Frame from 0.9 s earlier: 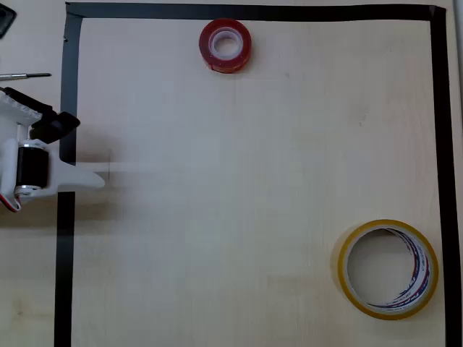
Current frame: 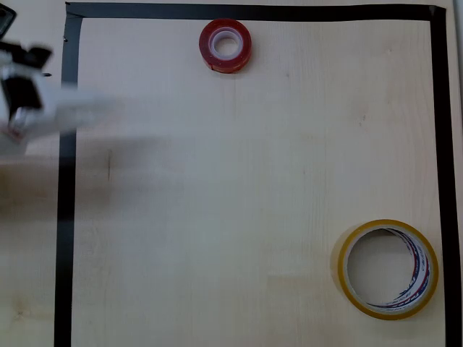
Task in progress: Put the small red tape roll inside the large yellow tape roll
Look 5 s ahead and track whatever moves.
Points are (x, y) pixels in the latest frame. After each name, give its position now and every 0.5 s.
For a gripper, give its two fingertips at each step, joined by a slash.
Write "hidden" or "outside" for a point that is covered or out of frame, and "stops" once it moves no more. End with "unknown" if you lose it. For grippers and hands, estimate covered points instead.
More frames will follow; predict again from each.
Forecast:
small red tape roll: (225, 46) (225, 46) (225, 46) (225, 46) (225, 46) (225, 46) (218, 48) (249, 81) (307, 134) (368, 161) (388, 228)
gripper: (103, 113)/(112, 101) (162, 81)/(175, 68) (190, 86)/(206, 72) (198, 69)/(214, 52) (200, 59)/(215, 40) (202, 67)/(217, 49) (201, 67)/(208, 60) (232, 100)/(240, 93) (287, 147)/(297, 141) (353, 162)/(363, 157) (377, 229)/(387, 228)

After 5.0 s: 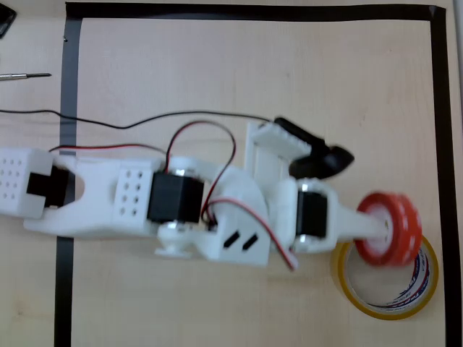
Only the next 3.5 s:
small red tape roll: (388, 228) (379, 257) stops
gripper: (377, 229)/(387, 228) (367, 259)/(377, 259) (365, 267)/(378, 268) (313, 209)/(313, 209) (243, 179)/(243, 179) (170, 185)/(170, 185) (113, 185)/(113, 185) (104, 181)/(104, 181)

